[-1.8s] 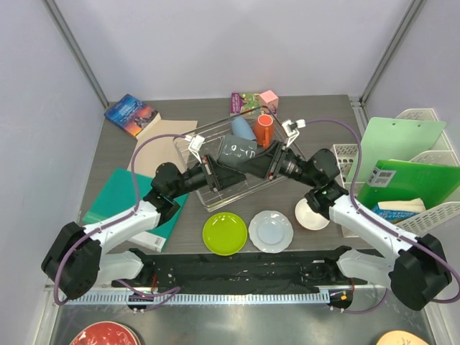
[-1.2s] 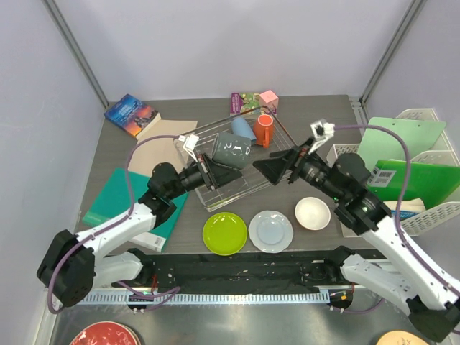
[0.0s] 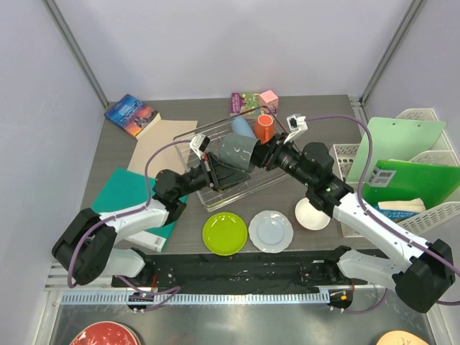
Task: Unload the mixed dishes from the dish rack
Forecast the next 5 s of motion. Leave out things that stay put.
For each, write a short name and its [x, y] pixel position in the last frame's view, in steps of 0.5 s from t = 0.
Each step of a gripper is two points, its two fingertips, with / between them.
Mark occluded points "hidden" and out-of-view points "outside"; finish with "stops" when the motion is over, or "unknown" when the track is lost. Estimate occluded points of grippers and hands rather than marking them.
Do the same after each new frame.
dark gray mug: [238, 153] [256, 146] [267, 138] [263, 157] [246, 156] [239, 158] [233, 161] [230, 163] [227, 170] [241, 185] [263, 209]
robot's left gripper: [249, 176]/[248, 175] [243, 166]/[243, 166] [194, 156]/[214, 148] [181, 166]/[205, 157] [195, 152]/[223, 148] [201, 158]/[229, 156] [209, 159]/[226, 159] [218, 159]/[221, 159] [216, 167]/[218, 167] [234, 182]/[236, 182] [255, 204]/[256, 204]
robot's right gripper: [246, 148]/[249, 147] [268, 144]/[270, 144] [283, 141]/[285, 140] [278, 155]/[280, 155] [259, 155]/[261, 154] [250, 152]/[252, 151] [245, 158]/[247, 157] [242, 158]/[247, 156] [251, 147]/[282, 144] [302, 147]/[334, 154] [299, 160]/[330, 165]

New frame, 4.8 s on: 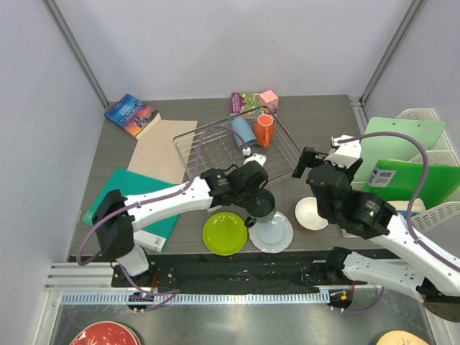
dark gray mug: [261, 206] [268, 216] [270, 223] stops
robot's left gripper: [251, 202]/[253, 202] [259, 211]/[261, 212] [260, 218]/[262, 218] [260, 220]/[262, 221] [257, 219]/[264, 222] [249, 202]/[267, 209] [222, 141]/[241, 140] [225, 128]/[242, 134] [226, 131]/[244, 132] [230, 133]/[249, 127] [234, 139]/[250, 132]
robot's right gripper: [303, 157]/[334, 163] [297, 162]/[327, 168] [299, 162]/[330, 168] [299, 163]/[330, 169] [300, 162]/[330, 168] [301, 161]/[332, 167] [300, 161]/[330, 167] [294, 166]/[324, 170] [286, 166]/[315, 169] stops

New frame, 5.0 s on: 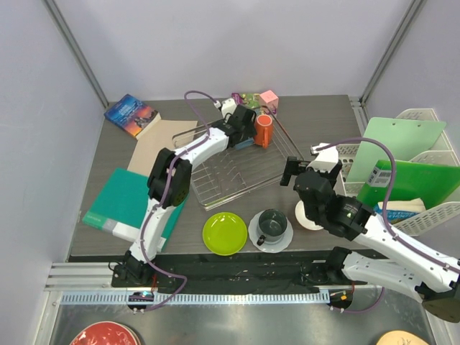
blue cup: [241, 133] [238, 132] [237, 107] [248, 140] [250, 141] [251, 142] [251, 148] [251, 161] [243, 191] [239, 216] [230, 226]
robot's left gripper: [233, 139]/[250, 132] [228, 137]/[244, 130] [230, 111]/[245, 99] [250, 150]/[256, 133] [254, 146]/[258, 129] [257, 152]/[262, 135] [237, 150]/[246, 136] [154, 152]/[166, 140] [153, 170]/[165, 160] [156, 181]/[169, 171] [159, 188]/[171, 178]
robot's right gripper: [288, 166]/[318, 169] [289, 166]/[318, 169] [289, 165]/[314, 167] [276, 164]/[295, 160] [257, 166]/[275, 160] [256, 151]/[264, 149] [256, 153]/[258, 152] [265, 164]/[267, 164] [255, 192]/[257, 191] [247, 217]/[249, 216] [241, 224]/[243, 223]

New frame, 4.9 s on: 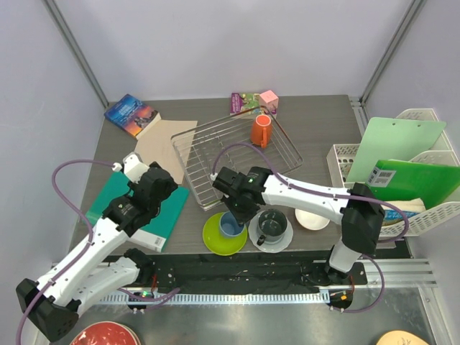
orange mug: [261, 130] [261, 130] [261, 130] [261, 130] [261, 130] [261, 130] [261, 130] [261, 130] [262, 132] [265, 113] [251, 130]
robot's left gripper: [158, 187]/[170, 177] [160, 192]/[173, 183] [161, 194]/[174, 184] [159, 193]/[173, 182] [167, 197]/[189, 184] [167, 195]/[189, 182] [170, 196]/[192, 184] [171, 197]/[194, 185] [172, 199]/[194, 187] [171, 198]/[193, 186] [185, 174]/[202, 162]
robot's right gripper: [242, 224]/[243, 223] [237, 226]/[239, 225] [235, 227]/[240, 223] [227, 173]/[235, 169] [266, 129]/[291, 129] [266, 126]/[278, 126] [260, 135]/[272, 135] [259, 143]/[269, 143] [262, 144]/[265, 144] [262, 125]/[265, 125] [247, 147]/[249, 148]

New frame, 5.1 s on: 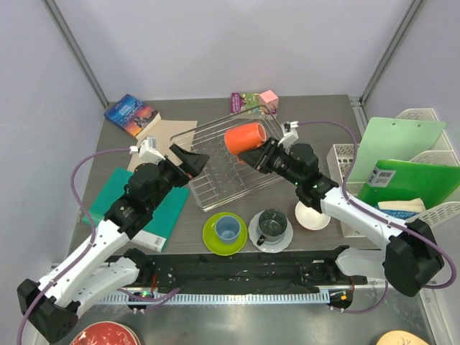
orange mug: [245, 139] [232, 153] [231, 156] [230, 153] [231, 143] [268, 138] [294, 160] [297, 171] [296, 180] [295, 184] [295, 185]
robot's left gripper: [191, 166]/[207, 155] [208, 156]/[221, 148] [216, 154]/[222, 150] [224, 150]/[224, 149] [232, 139]/[233, 139] [281, 138]/[283, 139] [308, 162]/[309, 163] [306, 171]/[307, 171] [303, 182]/[304, 183] [302, 186]/[303, 186] [296, 181]/[309, 191]
robot's right gripper: [240, 155]/[242, 155] [228, 169]/[229, 169] [227, 172]/[229, 172] [225, 171]/[226, 171] [248, 169]/[268, 171] [309, 161]/[330, 170] [351, 164]/[363, 176] [327, 159]/[345, 170] [327, 159]/[345, 170] [326, 161]/[343, 172] [324, 162]/[342, 173]

